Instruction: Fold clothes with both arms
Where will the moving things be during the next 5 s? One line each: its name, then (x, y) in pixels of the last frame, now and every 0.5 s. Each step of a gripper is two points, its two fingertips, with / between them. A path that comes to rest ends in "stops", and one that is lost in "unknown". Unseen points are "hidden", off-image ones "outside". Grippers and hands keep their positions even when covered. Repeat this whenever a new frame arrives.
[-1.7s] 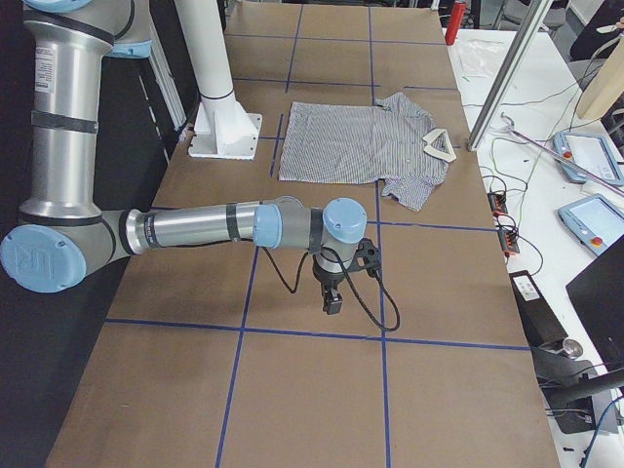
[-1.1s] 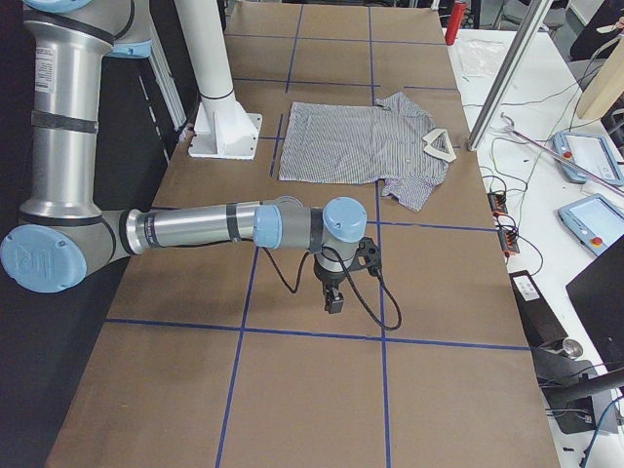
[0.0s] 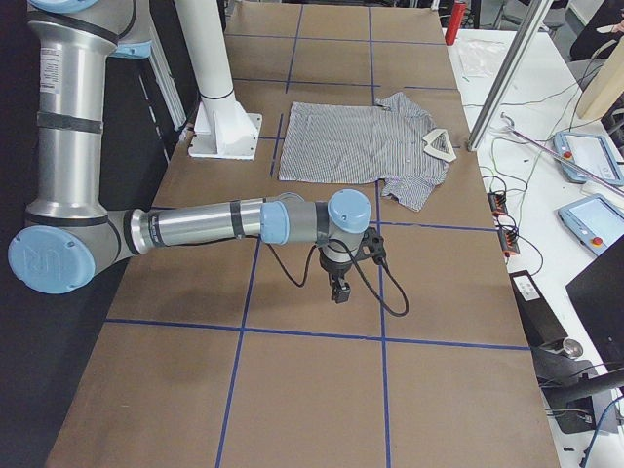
robot's right gripper: (327, 265)/(337, 295) (368, 223)/(375, 250) (402, 190)/(401, 214) (417, 185)/(411, 204) (420, 196)/(414, 212) (419, 199)/(414, 214) (419, 202)/(415, 213) (419, 204)/(415, 214) (418, 206)/(415, 213) (418, 203)/(418, 203) (414, 176)/(414, 176)

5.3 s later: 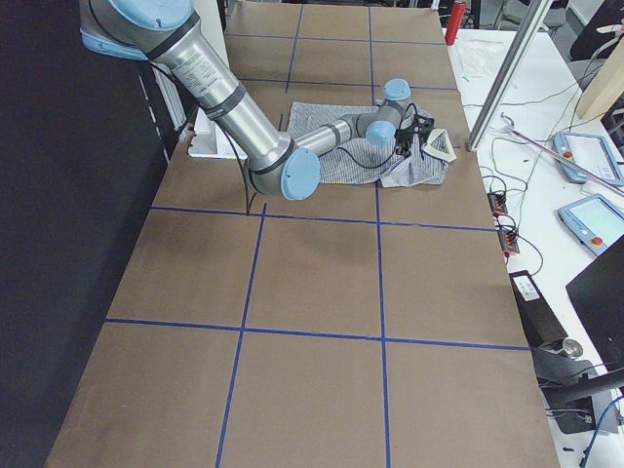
robot's left gripper: outside outside outside outside (363, 13)/(363, 17) (380, 51)/(384, 58) (398, 76)/(402, 84) (400, 87)/(404, 95) (399, 90)/(402, 97) stops
robot's right gripper: (408, 157)/(408, 157) (411, 152)/(411, 152) (416, 158)/(416, 158) (421, 142)/(416, 151) (408, 125)/(400, 144) (395, 128)/(387, 150) (385, 135)/(376, 158) stops

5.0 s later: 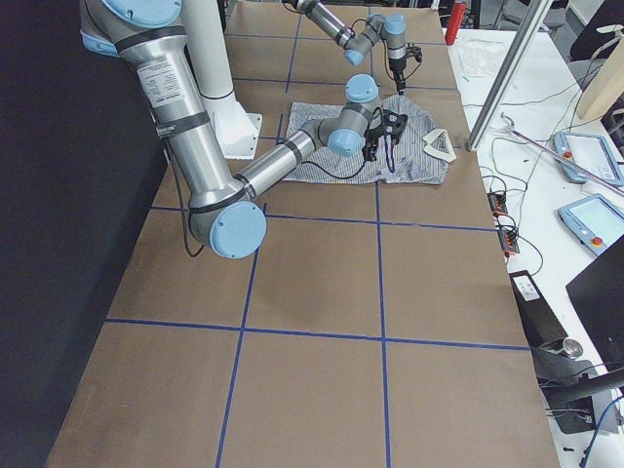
robot's left gripper: (399, 93)/(401, 97) (399, 94)/(400, 97) (404, 95)/(404, 95) (410, 100)/(410, 100) (407, 112)/(407, 112) (405, 115)/(406, 116) (386, 108)/(392, 112) (364, 94)/(368, 97) stops
robot's right gripper: (384, 136)/(375, 159) (384, 136)/(375, 159) (384, 137)/(375, 160) (384, 138)/(374, 160) (384, 139)/(374, 162) (383, 137)/(373, 160) (350, 131)/(339, 151) (306, 144)/(293, 160) (294, 162)/(282, 175) (291, 168)/(279, 179) (288, 170)/(277, 181)

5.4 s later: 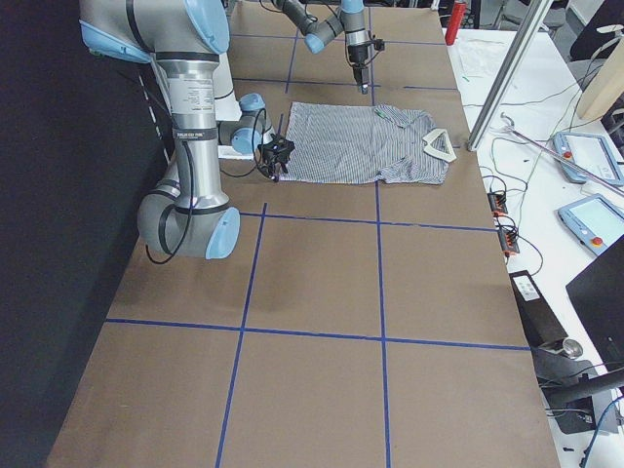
robot's left gripper: (362, 93)/(365, 96) (361, 93)/(365, 96) (362, 92)/(366, 95) (360, 91)/(364, 94) (331, 97)/(335, 101) (305, 93)/(309, 100) (295, 96)/(299, 103) (294, 99)/(297, 106) (294, 102)/(297, 108) (295, 104)/(295, 106) (294, 102)/(294, 102)
robot's right gripper: (286, 173)/(277, 182) (285, 176)/(278, 182) (283, 176)/(279, 179) (281, 175)/(281, 175) (280, 167)/(280, 168) (280, 165)/(279, 166) stops

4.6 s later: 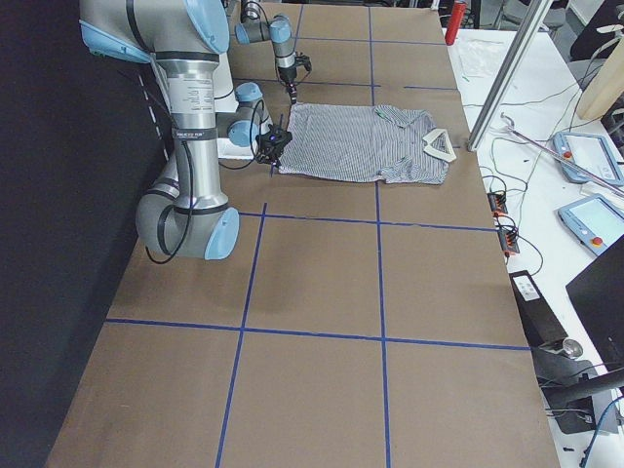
striped polo shirt: (364, 144) (355, 144) (346, 143) (355, 145) (368, 147) (377, 147) (382, 148) stops
robot's left gripper: (295, 105)/(295, 105) (293, 100)/(293, 100) (280, 93)/(280, 93) (290, 87)/(290, 88) (342, 88)/(343, 88) (382, 95)/(382, 95) (396, 101)/(396, 101) (400, 103)/(400, 103) (400, 104)/(400, 105) (396, 102)/(398, 104) (393, 101)/(395, 103)
robot's right gripper: (279, 167)/(279, 167) (272, 166)/(272, 166) (256, 161)/(256, 161) (279, 156)/(279, 157) (331, 156)/(331, 157) (380, 170)/(379, 170) (405, 178)/(405, 178) (412, 180)/(412, 181) (411, 177)/(411, 178) (411, 172)/(408, 177) (373, 173)/(367, 180)

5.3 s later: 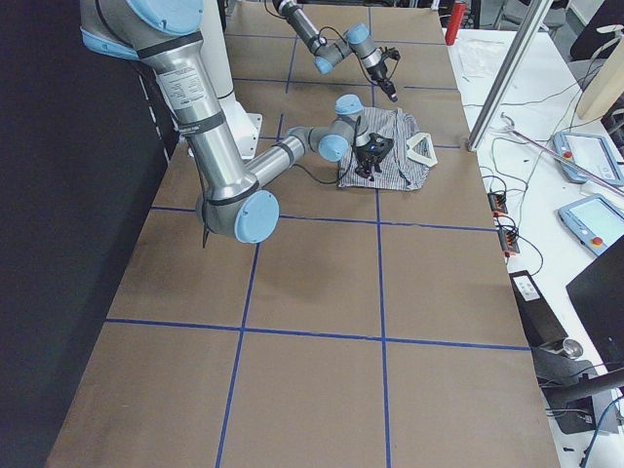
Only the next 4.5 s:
striped polo shirt: (384, 149) (384, 149) (384, 149) (384, 149) (384, 149) (370, 152) (344, 158) (318, 163) (312, 165) (312, 165)
robot's left gripper: (391, 102)/(394, 104) (389, 105)/(392, 107) (387, 106)/(390, 108) (387, 106)/(390, 108) (387, 106)/(390, 108) (386, 104)/(389, 105) (378, 103)/(382, 104) (352, 101)/(359, 101) (316, 108)/(321, 112) (314, 112)/(319, 117)
robot's right gripper: (350, 170)/(342, 179) (343, 175)/(334, 185) (347, 177)/(338, 186) (347, 180)/(341, 185) (345, 178)/(345, 178) (306, 170)/(305, 170) (246, 169)/(245, 169) (252, 164)/(242, 174) (293, 148)/(276, 164) (300, 148)/(284, 165)

